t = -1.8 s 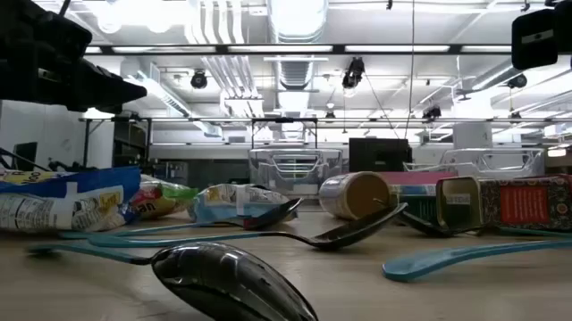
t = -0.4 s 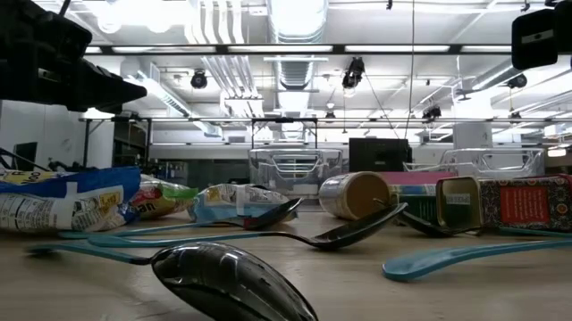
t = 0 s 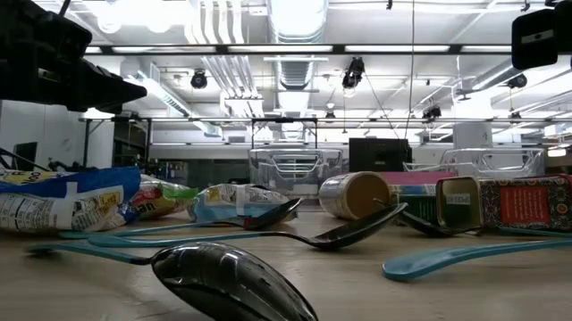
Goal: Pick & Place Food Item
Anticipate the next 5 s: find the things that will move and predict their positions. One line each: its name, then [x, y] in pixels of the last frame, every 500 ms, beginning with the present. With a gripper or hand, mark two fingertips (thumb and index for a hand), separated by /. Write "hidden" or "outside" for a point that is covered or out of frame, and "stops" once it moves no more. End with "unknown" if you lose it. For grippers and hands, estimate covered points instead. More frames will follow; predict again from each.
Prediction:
robot's left gripper: [145, 94]/[145, 94] [145, 94]/[145, 94] [145, 94]/[145, 94] [148, 75]/[148, 75] [143, 10]/[143, 10] [173, 2]/[173, 2] [207, 10]/[207, 10] [189, 37]/[189, 37] [196, 83]/[196, 83] [197, 136]/[200, 134] [187, 146]/[207, 136]

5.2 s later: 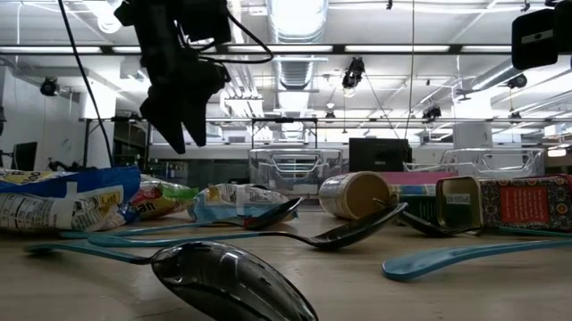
green and red snack bag: [154, 197] [154, 197] [153, 197] [151, 198] [148, 198] [147, 197] [149, 194] [159, 181] [184, 137] [237, 90] [269, 88]
robot's left gripper: [182, 151]/[199, 145] [179, 161]/[189, 158] [186, 182]/[192, 183] [178, 207]/[185, 211] [167, 208]/[179, 211] [168, 209]/[173, 210] [175, 209]/[175, 209] [197, 181]/[197, 181] [219, 110]/[220, 109] [259, 47]/[259, 47] [278, 54]/[278, 54]

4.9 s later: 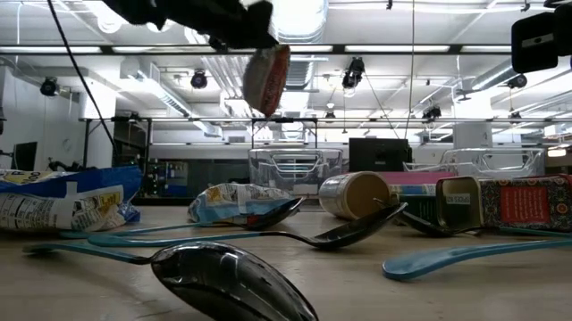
green and red snack bag: [266, 80] [278, 118] [284, 146] [285, 156] [283, 172] hidden [289, 192] stops
human hand: outside outside outside outside [164, 10]/[80, 5] [124, 25]/[10, 24] [211, 38]/[39, 8] outside outside outside outside
robot's left gripper: [276, 45]/[276, 45] [290, 87]/[290, 87] [295, 120]/[295, 120] [294, 129]/[294, 129] [298, 147]/[298, 147] [298, 147]/[303, 146] [296, 145]/[309, 144] [295, 130]/[311, 126] [271, 114]/[284, 108] [218, 117]/[232, 108] [151, 116]/[182, 108]

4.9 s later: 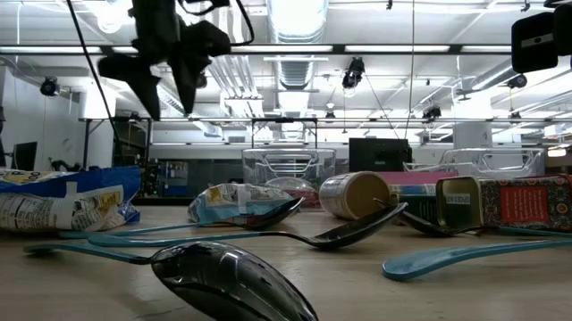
blue and yellow snack bag: [64, 200] [64, 200] [64, 200] [64, 200] [63, 193] [67, 186] [78, 182] [95, 182] [122, 178] [161, 157] [214, 118]
robot's left gripper: [158, 119]/[186, 112] [113, 115]/[153, 112] [98, 145]/[136, 148] [101, 174]/[138, 180] [86, 217]/[128, 220] [99, 218]/[123, 219] [113, 218]/[117, 218] [133, 197]/[134, 197] [161, 163]/[162, 163] [180, 133]/[181, 133] [223, 93]/[223, 93]

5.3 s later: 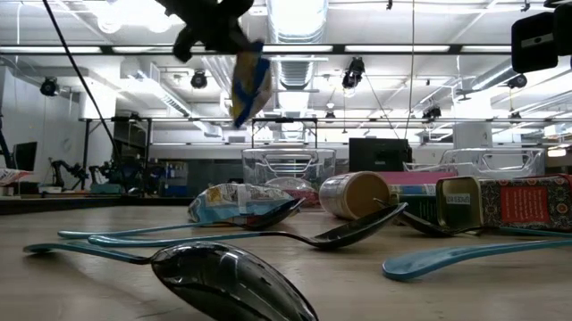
blue and yellow snack bag: [249, 86] [265, 96] [278, 126] [289, 161] [296, 176] [298, 178] [301, 179] stops
robot's left gripper: [252, 53]/[252, 53] [267, 63]/[267, 63] [302, 97]/[302, 97] [298, 143]/[298, 143] [297, 153]/[298, 153] [288, 155]/[305, 151] [284, 157]/[311, 150] [274, 142]/[301, 135] [240, 108]/[267, 103] [174, 82]/[205, 81] [89, 72]/[124, 73]

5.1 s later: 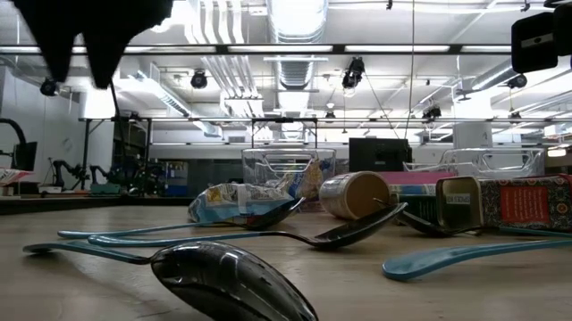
red and white snack bag: [5, 177] [5, 177] [5, 177] hidden hidden [8, 178] [12, 167] [30, 128] [76, 96] [165, 76] [232, 72]
robot's left gripper: [66, 79]/[102, 86] [17, 143]/[52, 156] outside/[24, 190] outside/[15, 197] outside outside [5, 170]/[5, 170] [53, 126]/[53, 126] [131, 89]/[131, 89] [203, 54]/[203, 54] [264, 51]/[264, 51]

